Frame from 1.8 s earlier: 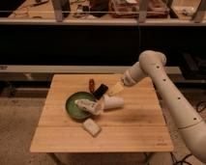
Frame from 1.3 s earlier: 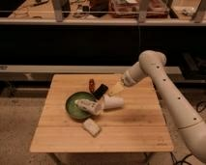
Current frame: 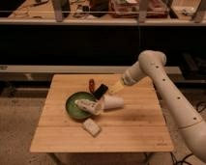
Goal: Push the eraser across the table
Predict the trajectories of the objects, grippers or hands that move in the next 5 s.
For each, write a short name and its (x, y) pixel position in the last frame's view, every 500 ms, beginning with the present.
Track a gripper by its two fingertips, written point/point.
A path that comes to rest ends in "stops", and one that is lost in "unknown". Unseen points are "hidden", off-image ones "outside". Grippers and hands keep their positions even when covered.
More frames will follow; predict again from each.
robot's right gripper: (123, 85)/(111, 95) (128, 72)/(111, 79) (124, 66)/(106, 71) (110, 68)/(101, 72) (94, 76)/(93, 76) (93, 77)/(92, 78) (95, 80)/(94, 81) (97, 82)/(96, 83) (98, 84)/(98, 84) (98, 84)/(97, 85) (98, 86)/(98, 87)

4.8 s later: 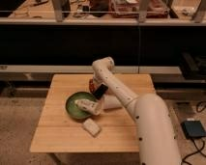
black eraser: (100, 92) (101, 92) (103, 94) (105, 96) (106, 98) (106, 100) (106, 102) (108, 105) (109, 107) stops
white paper cup: (113, 102) (113, 102) (113, 102) (113, 103) (113, 106) (113, 107) (114, 110) (114, 112) (116, 115) (118, 119) (123, 125)
robot's right gripper: (98, 85)/(97, 86) (99, 87)/(98, 88) (102, 88)/(101, 89) (104, 90)/(104, 91) (106, 92)/(106, 92) (103, 95)/(103, 96) (104, 98)/(104, 99) (106, 100)/(106, 101) (110, 103)/(109, 104) (110, 103)/(110, 104) (110, 100)/(109, 101)

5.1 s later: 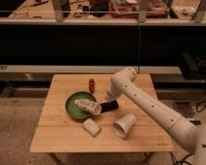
black eraser: (109, 107) (109, 107) (109, 107) (109, 107) (109, 107) (109, 107) (109, 107) (109, 107) (109, 107) (111, 106) (114, 105)
white paper cup: (124, 126) (135, 133) (148, 136) (156, 143) (164, 150) (171, 155) hidden hidden hidden hidden hidden
white plastic bottle: (89, 107) (89, 107) (88, 108) (85, 108) (81, 108) (79, 108) (84, 108) stops
robot's right gripper: (110, 100)/(109, 101) (108, 102)/(107, 103) (99, 105)/(99, 106) (97, 108)/(96, 109) (98, 108)/(98, 109) (105, 102)/(105, 103) (108, 103)/(107, 103) (103, 105)/(102, 106) (98, 109)/(97, 109) (96, 110)/(96, 111) (101, 108)/(100, 109)

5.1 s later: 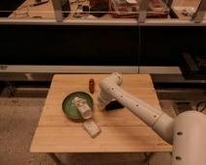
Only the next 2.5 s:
black eraser: (114, 105) (119, 104) (123, 103) (126, 103) (130, 103) (133, 103)
robot's right gripper: (101, 108)/(101, 109) (106, 107)/(105, 107) (109, 105)/(108, 106) (113, 105)/(112, 105) (117, 105)/(116, 105) (122, 105)/(121, 105)

